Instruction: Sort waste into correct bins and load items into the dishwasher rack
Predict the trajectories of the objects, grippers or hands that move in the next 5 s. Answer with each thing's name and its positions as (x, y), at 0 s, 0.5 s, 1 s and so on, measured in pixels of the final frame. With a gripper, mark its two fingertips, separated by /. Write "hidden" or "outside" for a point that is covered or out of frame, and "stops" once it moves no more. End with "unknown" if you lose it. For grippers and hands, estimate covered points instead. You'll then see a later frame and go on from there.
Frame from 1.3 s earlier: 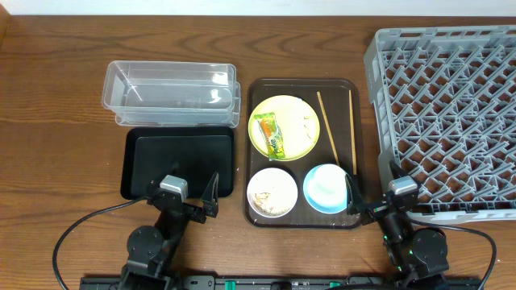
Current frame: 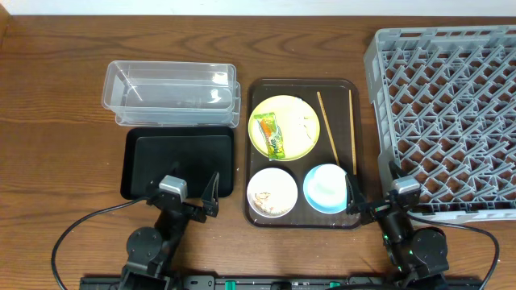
white cup: (329, 184) (329, 184) (329, 184) (329, 184) (329, 184) (329, 184) (329, 184) (319, 173) (306, 160) (306, 155) (307, 152)
robot's left gripper: (178, 163)/(215, 173) (170, 154)/(210, 165) (191, 139)/(230, 151) (232, 160)/(261, 165) (288, 182)/(311, 194) (306, 181)/(323, 188) (313, 182)/(314, 182) (295, 149)/(296, 149) (288, 152)/(288, 152) (291, 145)/(291, 145) (292, 143)/(292, 143)
robot's right gripper: (348, 176)/(388, 164) (348, 176)/(387, 162) (355, 170)/(398, 156) (337, 165)/(375, 155) (351, 165)/(387, 170) (372, 176)/(409, 184) (371, 180)/(409, 189) (368, 173)/(408, 177) (323, 175)/(346, 152) (307, 178)/(320, 152) (307, 175)/(319, 146)

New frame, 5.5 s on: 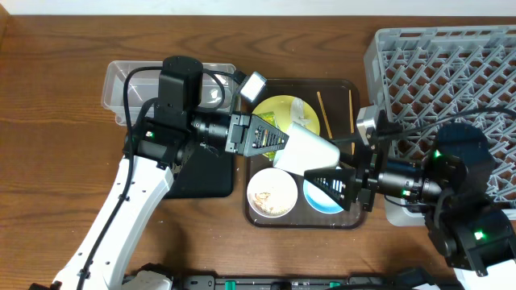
white cup: (308, 151) (324, 148) (415, 174) (439, 188) (433, 191) (427, 195) stops
white bowl: (272, 193) (272, 193) (272, 193) (272, 193) (272, 193) (272, 193) (272, 193) (271, 193) (267, 192) (250, 177) (235, 163)
robot's left gripper: (292, 142)/(292, 142) (290, 145)/(293, 146) (289, 147)/(292, 147) (289, 147)/(292, 147) (289, 147)/(292, 147) (292, 176)/(305, 176) (277, 186)/(294, 190) (286, 193)/(300, 197) (290, 198)/(291, 199) (279, 181)/(280, 181) (231, 162)/(231, 161)
robot's right gripper: (306, 174)/(317, 147) (324, 169)/(336, 152) (422, 184)/(447, 197) (430, 186)/(454, 201) (417, 180)/(453, 200) (401, 157)/(436, 173) (397, 166)/(436, 179) stops

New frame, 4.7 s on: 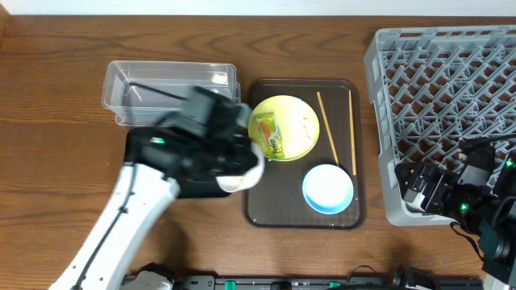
white bowl: (240, 168) (231, 161) (221, 153) (221, 155) (226, 162) (231, 169) (250, 186) (268, 204) (271, 195) stops
robot's left gripper: (257, 163)/(258, 163) (222, 157)/(222, 157) (213, 146)/(213, 145) (211, 144)/(211, 144) (203, 143)/(203, 143) (228, 162)/(228, 162) (281, 194)/(281, 194) (274, 198)/(294, 204) (260, 135)/(290, 140) (264, 139)/(282, 143) (268, 148)/(269, 148)

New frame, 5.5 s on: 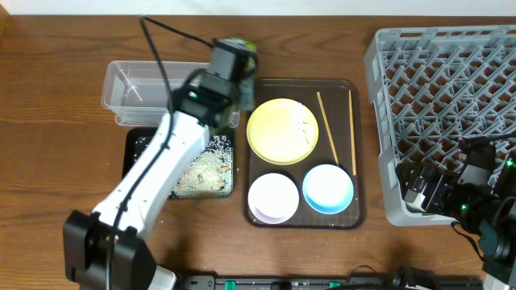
green snack wrapper: (239, 60) (220, 86) (212, 97) (212, 97) hidden hidden hidden (206, 99) (201, 101) stops
crumpled white napkin: (300, 125) (300, 125) (300, 125) hidden hidden hidden hidden (206, 86) stops
robot's left gripper: (234, 85)/(235, 85) (202, 87)/(225, 85) (271, 106)/(292, 111) (290, 132)/(306, 138) (285, 131)/(286, 131) (233, 86)/(234, 86) (203, 101)/(224, 98) (184, 127)/(221, 126) (172, 143)/(214, 143) (165, 116)/(210, 119) (170, 141)/(214, 153)

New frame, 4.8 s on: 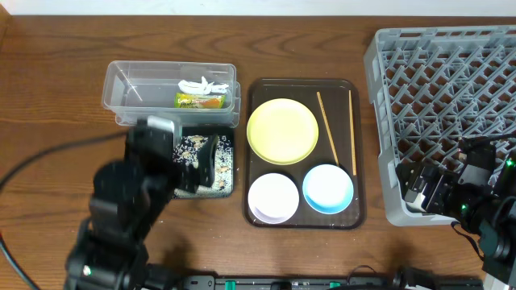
wooden chopstick: (328, 129) (328, 129) (328, 129) (328, 129) (328, 129) (328, 129) (328, 129) (328, 129) (329, 129) (341, 115) (385, 99)
robot's left gripper: (169, 124)/(215, 135) (174, 158)/(216, 171) (181, 163)/(220, 176) stops
robot's right gripper: (399, 167)/(440, 178) (399, 167)/(440, 178) (399, 167)/(440, 178) (399, 167)/(440, 178) (394, 151)/(427, 162) (338, 189)/(374, 190) (318, 139)/(349, 140) (329, 139)/(347, 137) (329, 145)/(337, 144) (333, 144)/(333, 144) (401, 108)/(401, 108)

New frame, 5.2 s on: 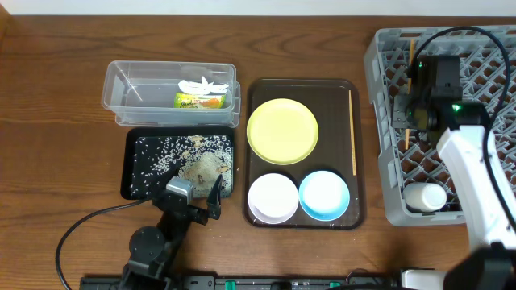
wooden chopstick: (410, 94) hidden hidden (401, 109) hidden hidden (401, 109) stops
robot's right gripper: (410, 109)/(410, 109) (390, 118)/(406, 117) (344, 123)/(361, 120) (345, 129)/(362, 129) (362, 130)/(373, 132) (398, 124)/(413, 132) (398, 127)/(408, 135) (398, 129)/(406, 135) (398, 136)/(407, 143) (394, 128)/(406, 135) (344, 128)/(364, 129)

